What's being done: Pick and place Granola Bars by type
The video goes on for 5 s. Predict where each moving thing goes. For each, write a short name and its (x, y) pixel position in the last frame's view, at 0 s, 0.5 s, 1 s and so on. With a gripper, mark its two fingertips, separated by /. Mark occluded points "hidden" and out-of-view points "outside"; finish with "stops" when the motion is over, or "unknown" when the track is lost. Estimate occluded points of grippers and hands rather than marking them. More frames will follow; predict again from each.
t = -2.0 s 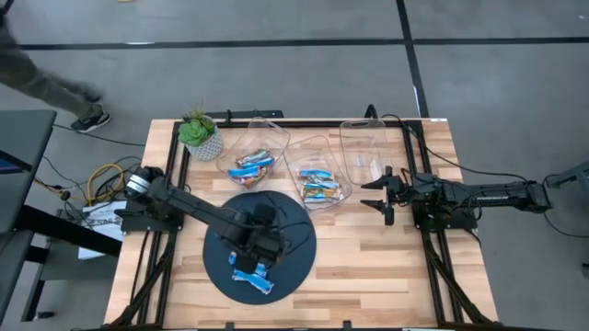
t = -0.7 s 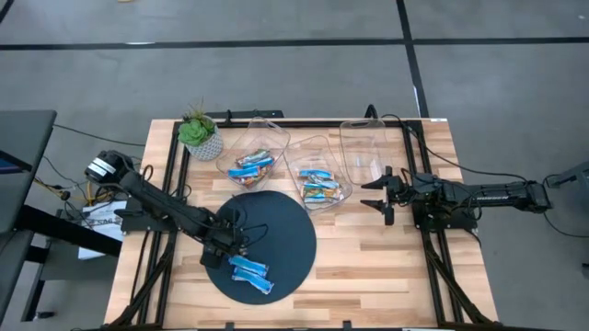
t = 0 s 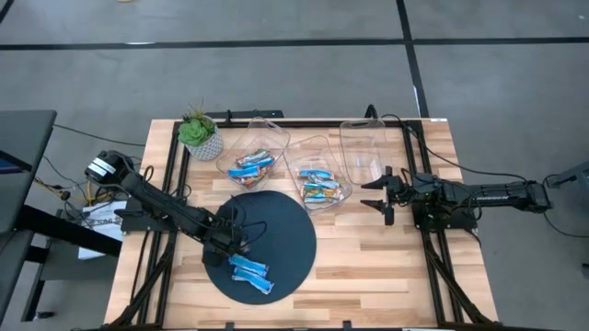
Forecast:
blue granola bar: (237, 245) (249, 239) (280, 221) (297, 197) (305, 178) (306, 177) (307, 177) (314, 173) (327, 164) (349, 165) (374, 168)
robot's left gripper: (231, 236)/(229, 242) (242, 237)/(242, 240) (278, 225)/(279, 228) (299, 201)/(300, 204) (306, 182)/(306, 185) (306, 182)/(307, 185) (306, 182)/(307, 185) (306, 181)/(308, 188) (300, 173)/(305, 189) (298, 175)/(303, 192) (294, 182)/(298, 198)
robot's right gripper: (361, 201)/(361, 188) (360, 200)/(361, 187) (362, 190)/(361, 181) (353, 186)/(353, 175) (323, 190)/(323, 175) (304, 189)/(304, 173) (300, 183)/(300, 175) (300, 181)/(300, 177) (313, 169)/(314, 165) (355, 138)/(358, 136) (362, 148)/(365, 147)

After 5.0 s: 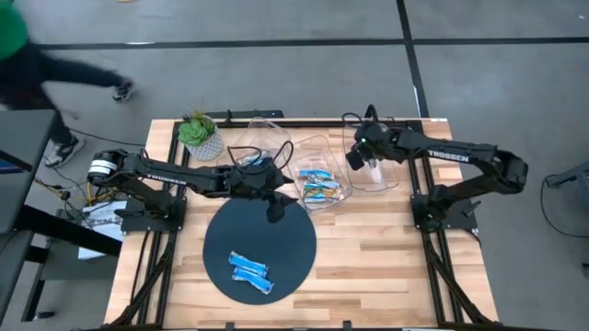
blue granola bar: (374, 168) (375, 168) (368, 163) (367, 162) stops
blue granola bar: (248, 265) (248, 265) (248, 265) (248, 265) (248, 265) (248, 265) (248, 265) (248, 266) (255, 261) (274, 243) (304, 209)
robot's left gripper: (294, 182)/(298, 198) (293, 185)/(297, 201) (292, 187)/(295, 204) (292, 193)/(295, 210) (274, 222)/(272, 240) (253, 243)/(249, 261) (248, 252)/(244, 270) (245, 259)/(242, 272) (248, 259)/(247, 265) (269, 241)/(270, 246) (307, 206)/(310, 211)
robot's right gripper: (362, 148)/(365, 147) (363, 156)/(366, 154) (360, 158)/(369, 151) (350, 147)/(360, 138) (340, 172)/(345, 159) (341, 201)/(344, 185) (336, 211)/(339, 195) (335, 211)/(339, 195) (335, 211)/(339, 195) (335, 210)/(339, 195) (333, 200)/(338, 186)

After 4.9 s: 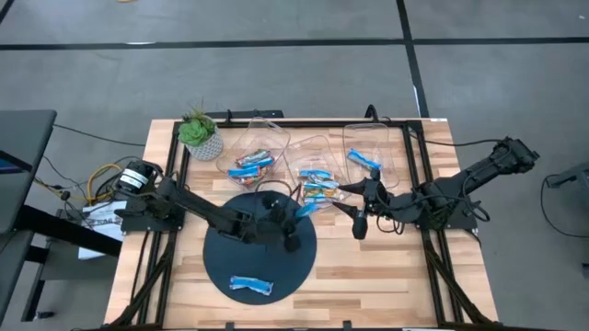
blue granola bar: (301, 213) (318, 194) (323, 189) (324, 188) (327, 185) (334, 176) (341, 166) (360, 160) (358, 158) (355, 158) (352, 159)
robot's left gripper: (301, 212)/(303, 217) (321, 193)/(323, 198) (326, 192)/(328, 197) (327, 193)/(329, 198) (327, 193)/(329, 198) (326, 191)/(328, 203) (322, 188)/(326, 205) (323, 198)/(326, 215) (323, 204)/(325, 221) stops
robot's right gripper: (334, 203)/(339, 188) (330, 196)/(335, 183) (325, 194)/(328, 180) (316, 194)/(318, 186) (317, 191)/(318, 188) (318, 191)/(318, 188) (332, 171)/(334, 168) (358, 153)/(361, 151) (367, 153)/(370, 152) (369, 162)/(372, 160) (367, 163)/(374, 159)

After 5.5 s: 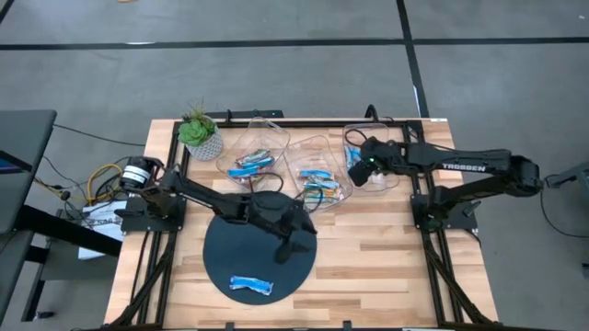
blue granola bar: (251, 285) (251, 285) (251, 285) hidden (251, 285) (253, 285) (260, 282) (277, 250) (294, 218) (311, 186) (315, 194)
robot's left gripper: (318, 232)/(315, 250) (289, 246)/(284, 264) (266, 271)/(262, 291) (259, 275)/(257, 294) (249, 272)/(248, 290) (247, 271)/(246, 289) (253, 276)/(253, 284) (272, 263)/(273, 267) (288, 213)/(291, 216) (303, 187)/(306, 190) (317, 188)/(320, 191)
robot's right gripper: (357, 165)/(366, 158) (342, 177)/(348, 168) (337, 197)/(341, 187) (338, 198)/(341, 188) (337, 198)/(340, 188) (337, 198)/(340, 188) (337, 198)/(340, 189) (339, 198)/(341, 189) (339, 198)/(341, 190) (325, 202)/(327, 193) (320, 195)/(321, 184)

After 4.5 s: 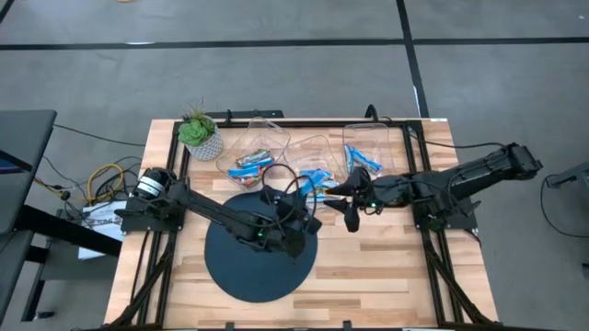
blue granola bar: (311, 186) (315, 194) (319, 202) (322, 214) (329, 221) (329, 220) (329, 220) (333, 208) (352, 175) (379, 163) (373, 163)
robot's left gripper: (303, 187)/(306, 190) (317, 188)/(320, 191) (316, 208)/(316, 208) (317, 221)/(318, 221) (326, 229)/(326, 230) (331, 228)/(332, 229) (331, 226)/(334, 233) (320, 209)/(329, 226) (321, 209)/(328, 226) (325, 206)/(330, 222) (326, 205)/(331, 222)
robot's right gripper: (325, 202)/(327, 193) (320, 195)/(321, 184) (330, 220)/(328, 209) (338, 233)/(336, 222) (333, 229)/(330, 217) (331, 224)/(330, 217) (331, 222)/(331, 220) (334, 205)/(334, 203) (350, 170)/(352, 169) (371, 155)/(373, 154) (372, 157)/(376, 154)

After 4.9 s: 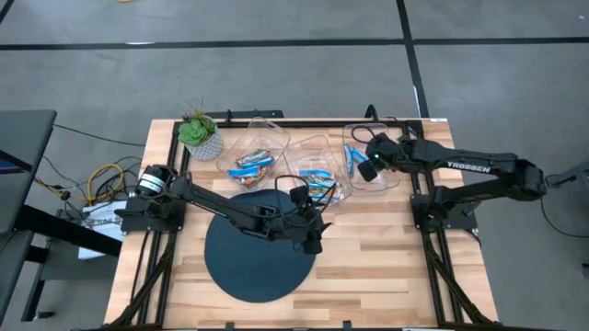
robot's left gripper: (327, 205)/(331, 222) (324, 212)/(327, 229) (300, 200)/(304, 216) (286, 196)/(290, 212) (286, 199)/(290, 215) (284, 196)/(289, 212) (277, 214)/(276, 229) (247, 208)/(245, 223) (240, 205)/(238, 221) (231, 206)/(226, 223) (231, 199)/(228, 216)
robot's right gripper: (373, 156)/(376, 154) (365, 162)/(374, 154) (358, 194)/(361, 182) (369, 208)/(367, 195) stops

